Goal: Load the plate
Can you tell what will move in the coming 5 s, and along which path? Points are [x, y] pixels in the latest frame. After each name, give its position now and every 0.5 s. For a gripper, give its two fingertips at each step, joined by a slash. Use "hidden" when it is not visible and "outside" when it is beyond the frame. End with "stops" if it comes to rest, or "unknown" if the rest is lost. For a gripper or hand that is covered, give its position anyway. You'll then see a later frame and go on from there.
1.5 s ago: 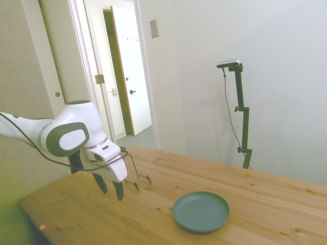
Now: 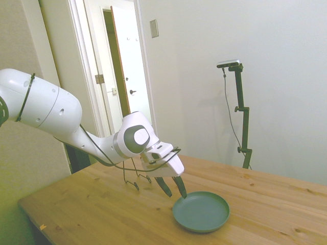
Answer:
teal round plate: [201, 212] [201, 212] [201, 212] [201, 212] [201, 212] [201, 213] [192, 207] [166, 181] [141, 156] [135, 156] [129, 156]
gripper: [183, 194]/[170, 193] [184, 197]/[171, 197] [186, 197]/[173, 197] [189, 199]/[176, 199] [187, 201]/[178, 201] [184, 202]/[181, 202] [174, 193]/[173, 193] [143, 156]/[143, 156] [126, 140]/[126, 140] [120, 142]/[120, 142] [114, 141]/[114, 141]

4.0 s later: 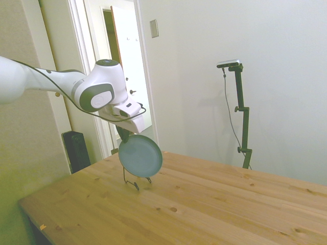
teal round plate: [141, 156] [135, 156] [129, 156] [125, 156] [129, 159] [132, 162] stops
gripper: [126, 140]/[126, 140] [120, 142]/[120, 142] [114, 141]/[114, 141] [114, 139]/[114, 139] [118, 141]/[118, 141] [120, 145]/[120, 145] [121, 145]/[121, 145] [120, 145]/[120, 145] [121, 146]/[121, 146] [123, 146]/[120, 144] [127, 140]/[117, 133]

